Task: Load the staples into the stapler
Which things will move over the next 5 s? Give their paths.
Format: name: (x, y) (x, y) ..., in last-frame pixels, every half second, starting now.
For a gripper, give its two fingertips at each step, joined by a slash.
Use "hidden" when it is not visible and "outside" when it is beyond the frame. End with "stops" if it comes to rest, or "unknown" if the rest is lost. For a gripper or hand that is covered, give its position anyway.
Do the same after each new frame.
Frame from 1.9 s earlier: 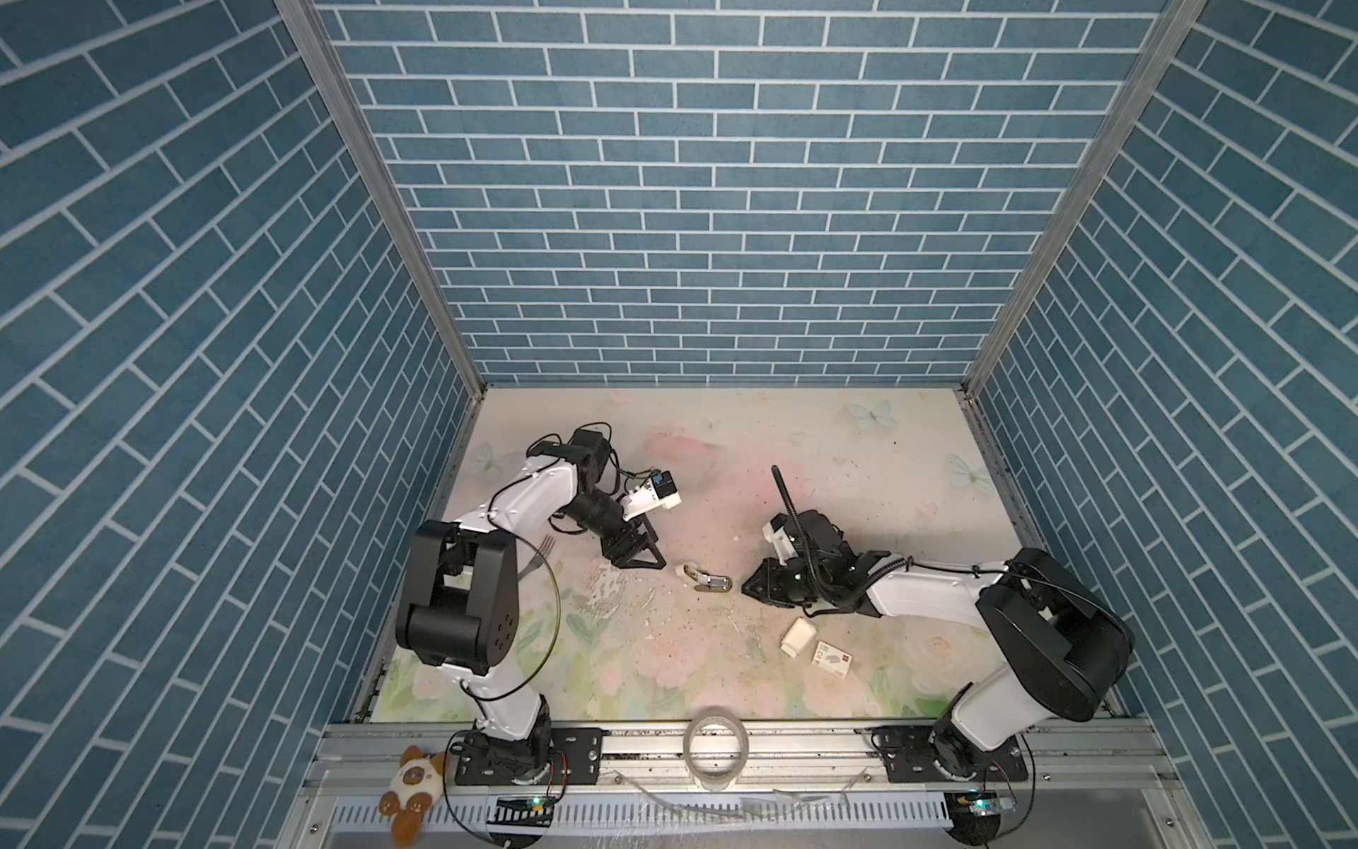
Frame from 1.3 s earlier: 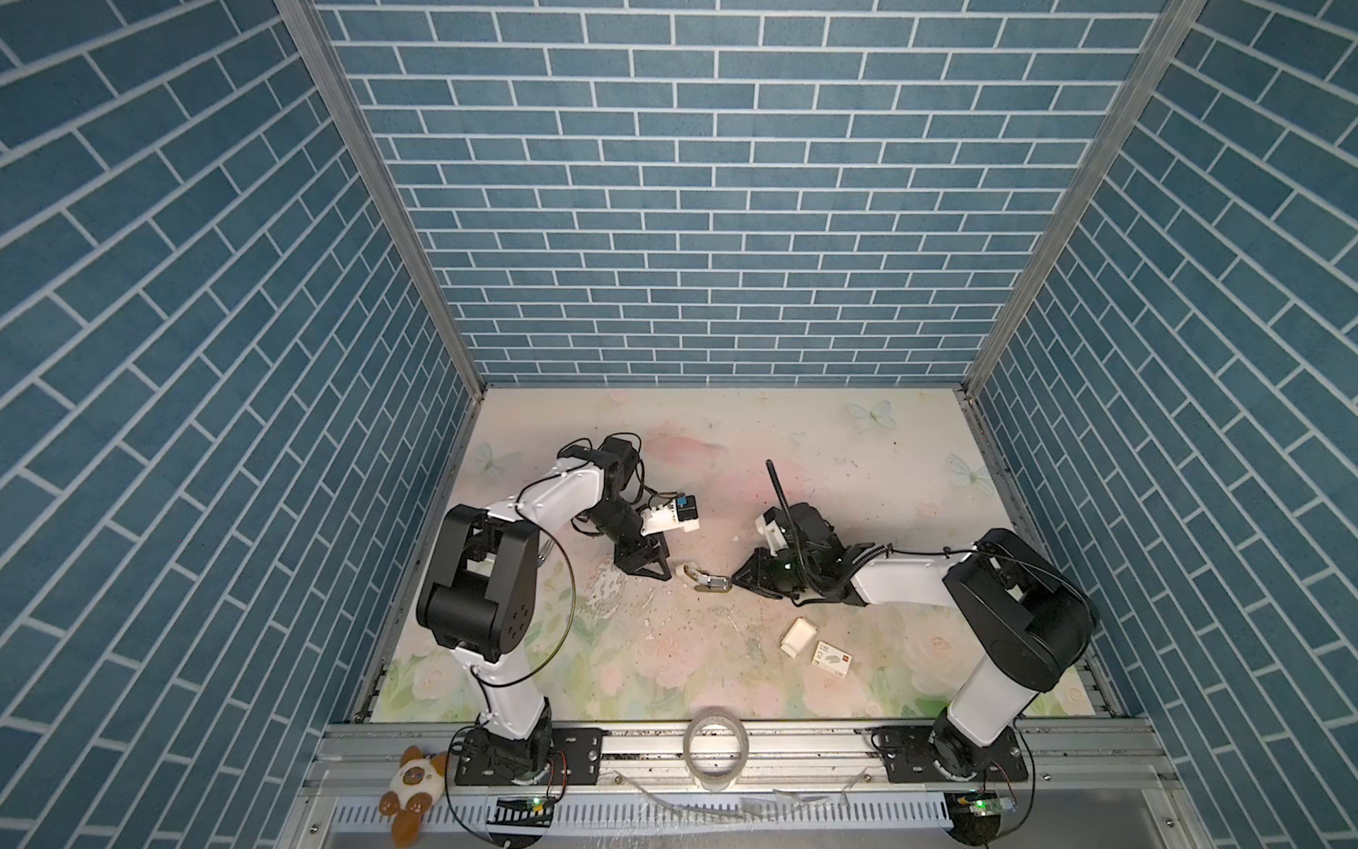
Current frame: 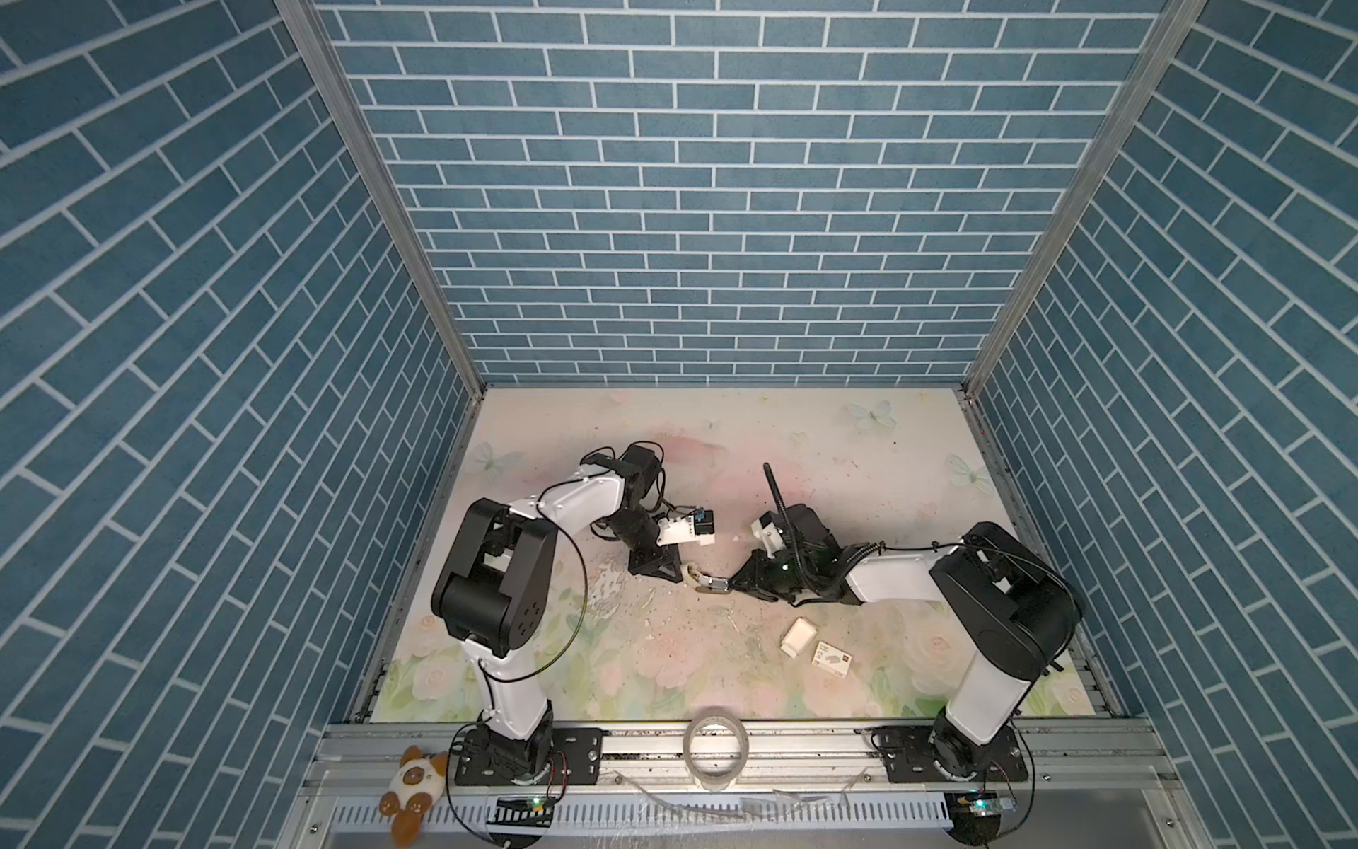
robot's left gripper: (679, 571)/(679, 581) (686, 572)/(686, 582) (692, 573)/(692, 584) (697, 571)/(697, 585) (721, 554)/(717, 584) (721, 570)/(719, 588) stops
robot's right gripper: (729, 583)/(733, 585) (729, 584)/(733, 586) (729, 584)/(733, 586) (728, 583)/(732, 585) (729, 582)/(733, 584) (730, 580)/(734, 582) (736, 577)/(740, 579) (764, 552)/(768, 554) (828, 542)/(833, 544) (852, 581)/(856, 583) (857, 580)/(861, 582)

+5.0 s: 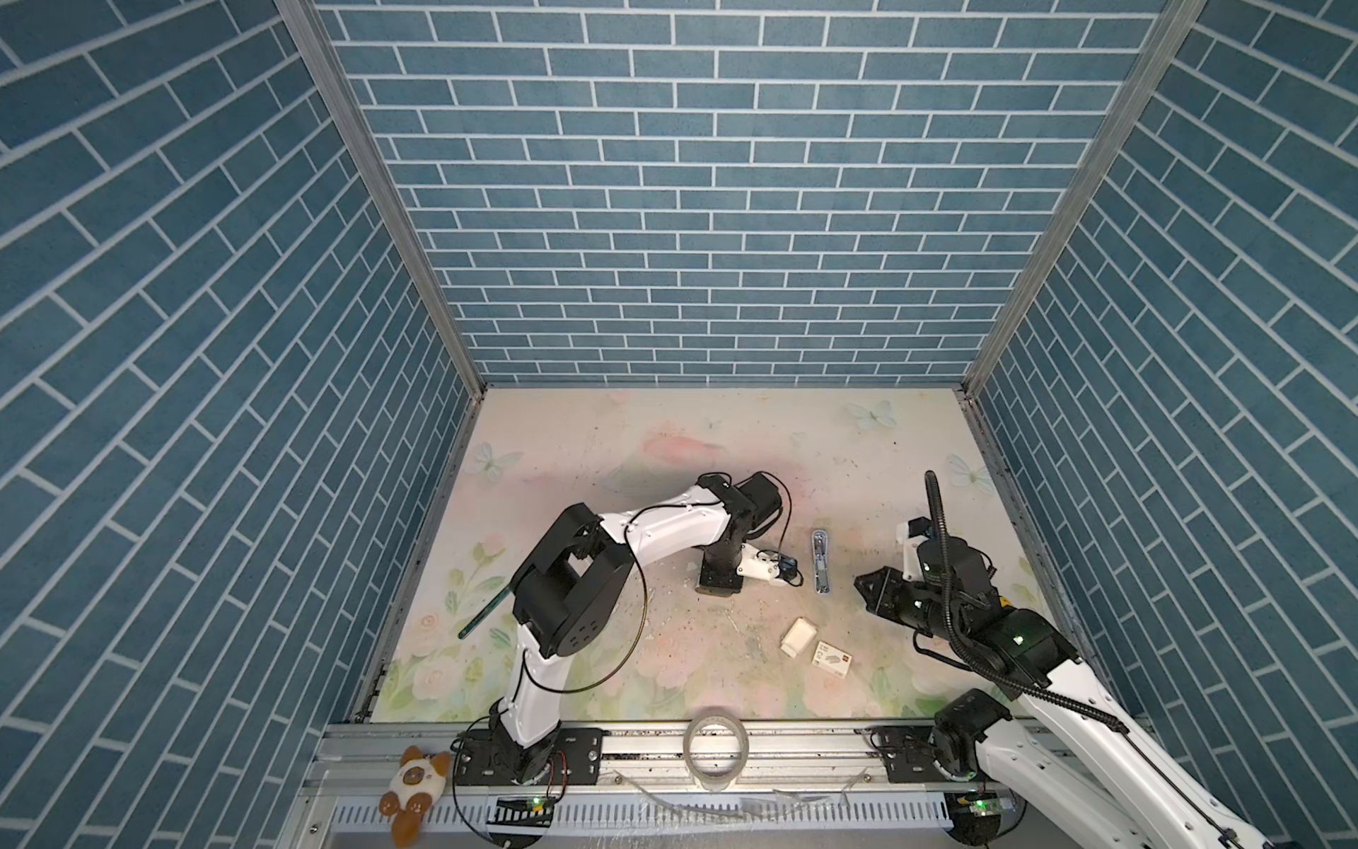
blue stapler: (821, 560) (821, 560) (821, 560) (821, 560) (821, 561) (816, 564) (795, 571) (789, 571) (789, 571) (790, 574) (794, 582)
robot's left gripper: (724, 579)/(722, 590) (720, 574)/(718, 591) (720, 561)/(717, 592) (711, 524)/(713, 568) (686, 522)/(694, 570) (687, 527)/(695, 575) (687, 529)/(696, 576) (696, 520)/(706, 567) (731, 498)/(741, 539) (743, 506)/(751, 547) (755, 528)/(761, 570)
robot's right gripper: (857, 580)/(861, 582) (859, 581)/(864, 582) (848, 578)/(869, 584) (819, 575)/(850, 580) (806, 564)/(834, 564) (805, 562)/(819, 560) (776, 573)/(793, 566) (788, 561)/(806, 555) (785, 595)/(795, 595) stops

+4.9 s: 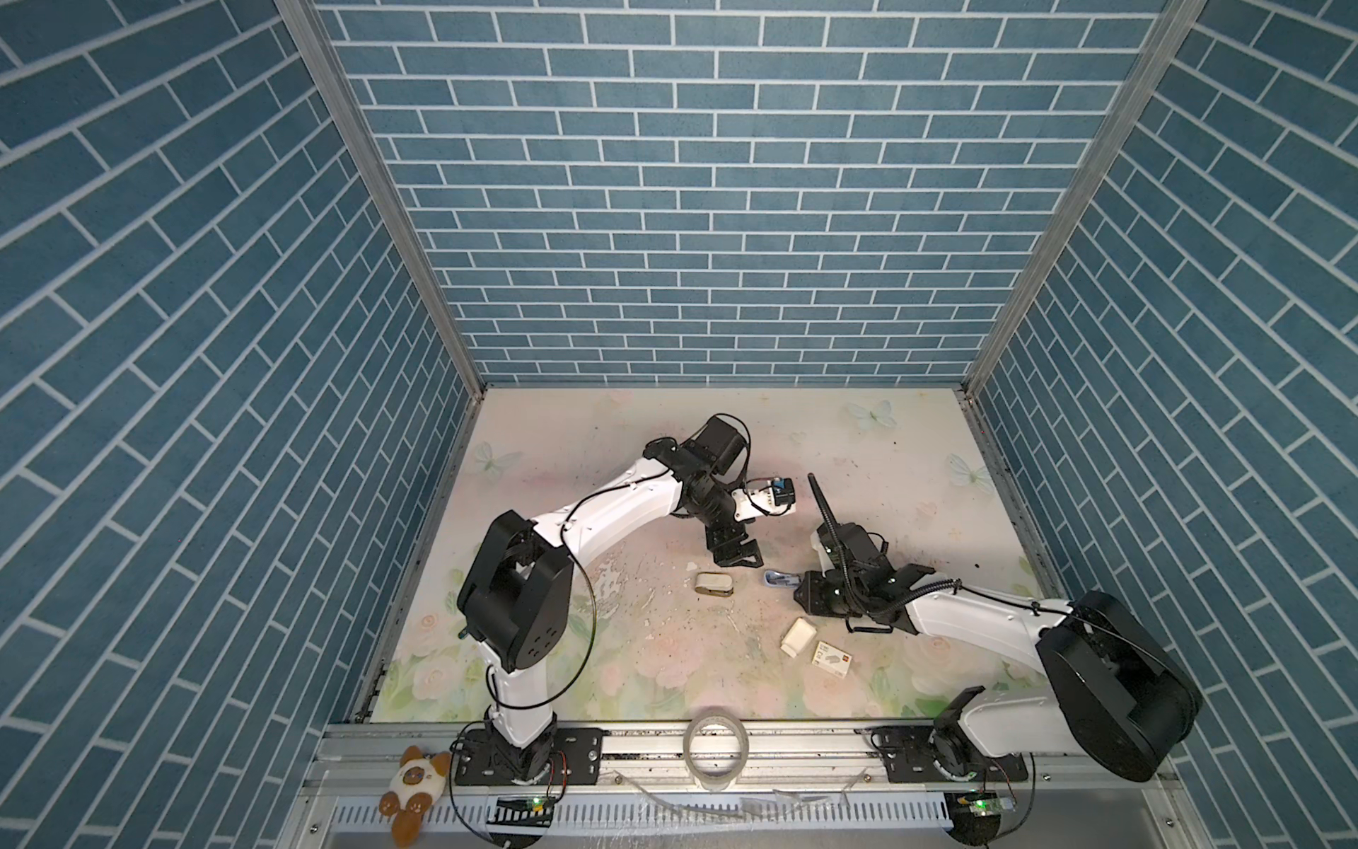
robot's left gripper: (752, 522)/(759, 565) (756, 561)/(765, 600) (755, 551)/(767, 591) (754, 561)/(765, 598) (760, 565)/(768, 597) (763, 570)/(769, 598) (762, 569)/(768, 594) stops
robot's right gripper: (795, 595)/(805, 596) (799, 583)/(809, 585) (798, 603)/(806, 605) (792, 599)/(800, 601) (806, 590)/(816, 592) (824, 567)/(833, 572) (814, 567)/(822, 570) stops

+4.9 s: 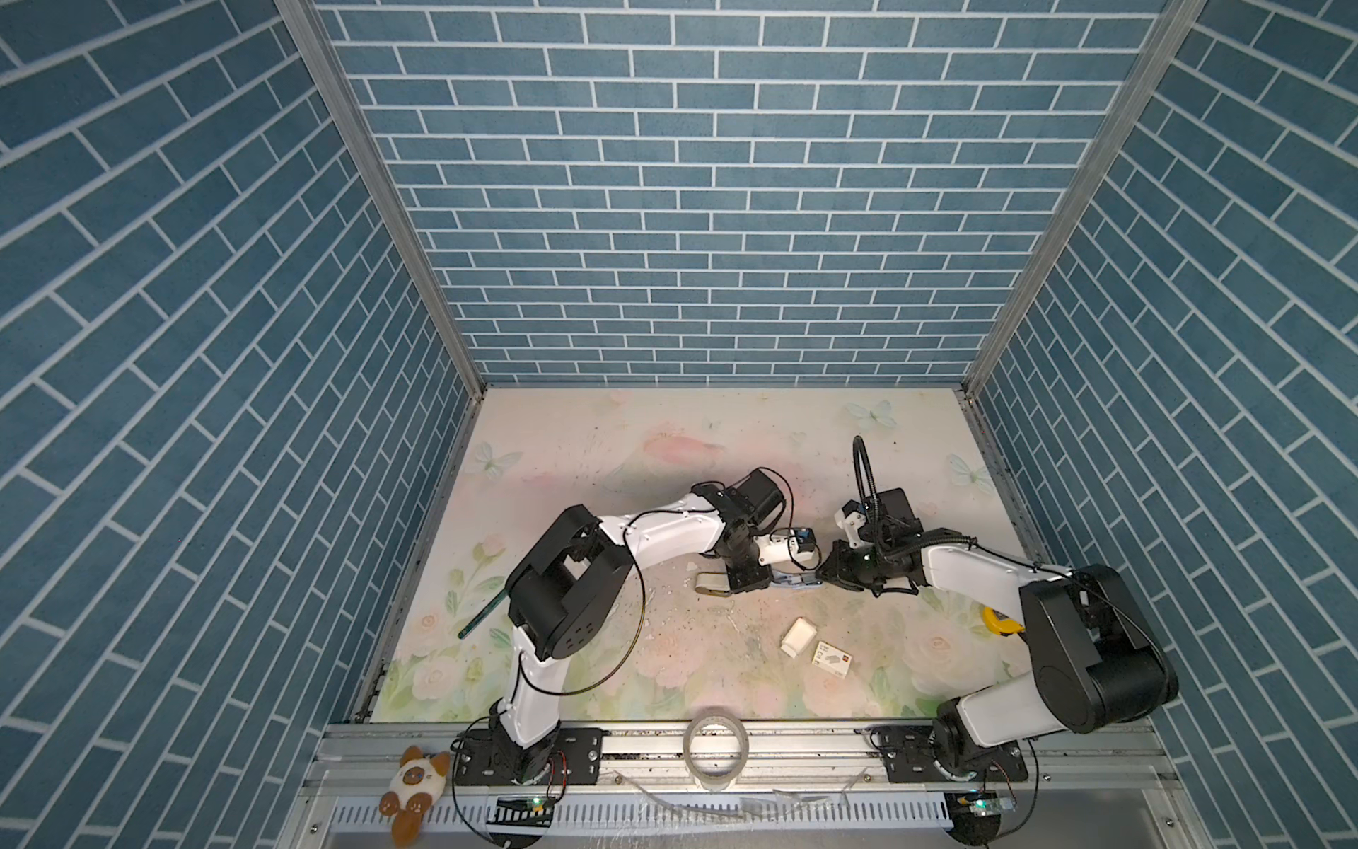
robot's left gripper: (762, 579)/(764, 587) (778, 570)/(779, 578) (786, 573)/(788, 585) (791, 560)/(795, 584) (795, 553)/(799, 581) (797, 560)/(800, 584) (803, 559)/(804, 577) (805, 562)/(806, 576) stops
robot's right gripper: (817, 575)/(820, 576) (816, 574)/(819, 575) (816, 574)/(819, 575) (816, 574)/(819, 575) (818, 565)/(827, 568) (829, 577)/(834, 579) (822, 574)/(826, 577) (824, 578)/(828, 581) (819, 578)/(822, 581) (845, 577)/(849, 579) (879, 588)/(882, 591)

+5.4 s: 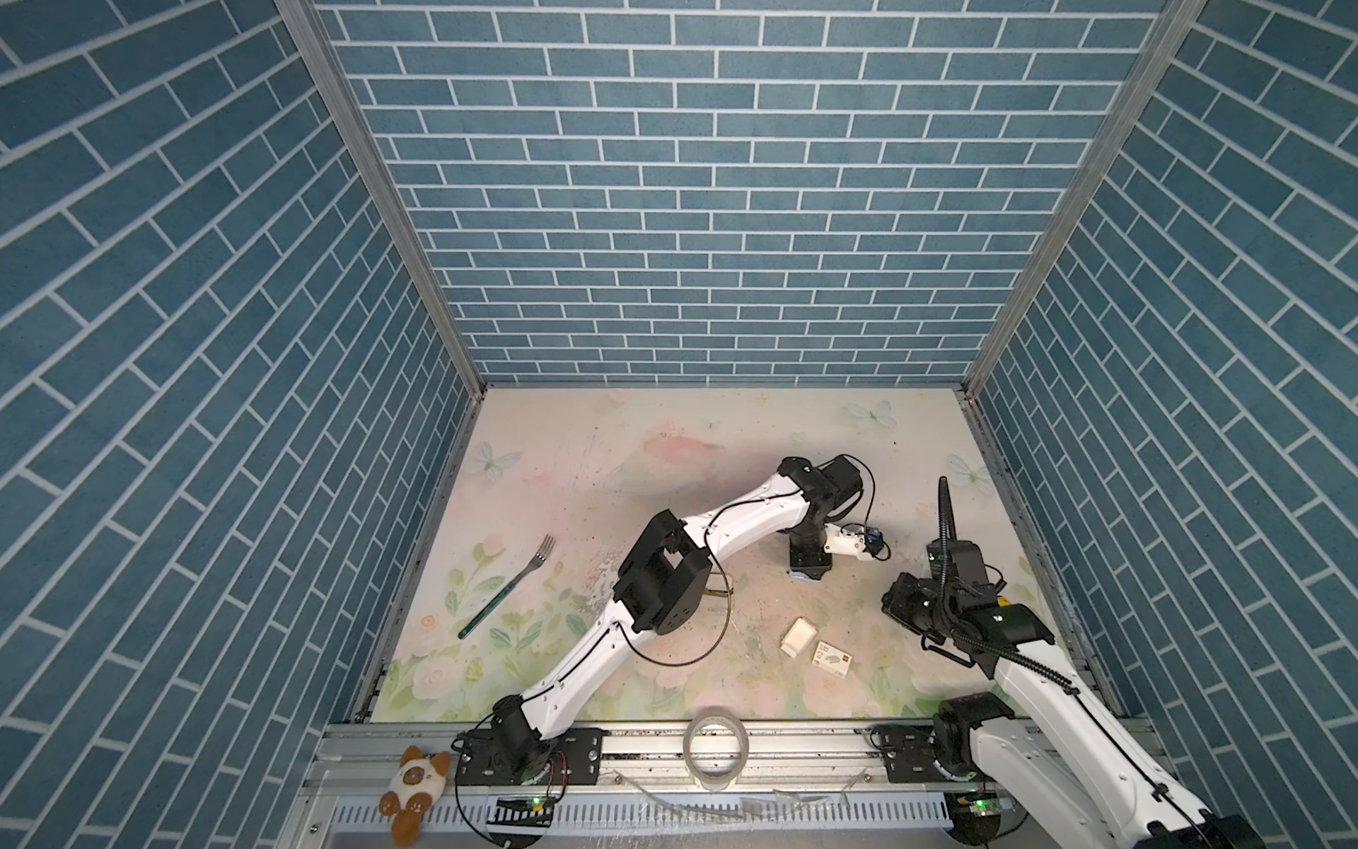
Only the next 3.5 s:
robot's left gripper: (813, 566)/(813, 578) (808, 568)/(809, 580) (800, 570)/(802, 586) (798, 566)/(800, 594) (784, 533)/(791, 586) (660, 478)/(695, 517) (571, 507)/(619, 524) (538, 501)/(588, 506)
robot's right gripper: (884, 598)/(887, 600) (886, 596)/(890, 599) (887, 596)/(892, 600) (888, 596)/(895, 600) (886, 561)/(918, 576) (892, 509)/(948, 522) (916, 517)/(972, 531) (908, 513)/(960, 522)

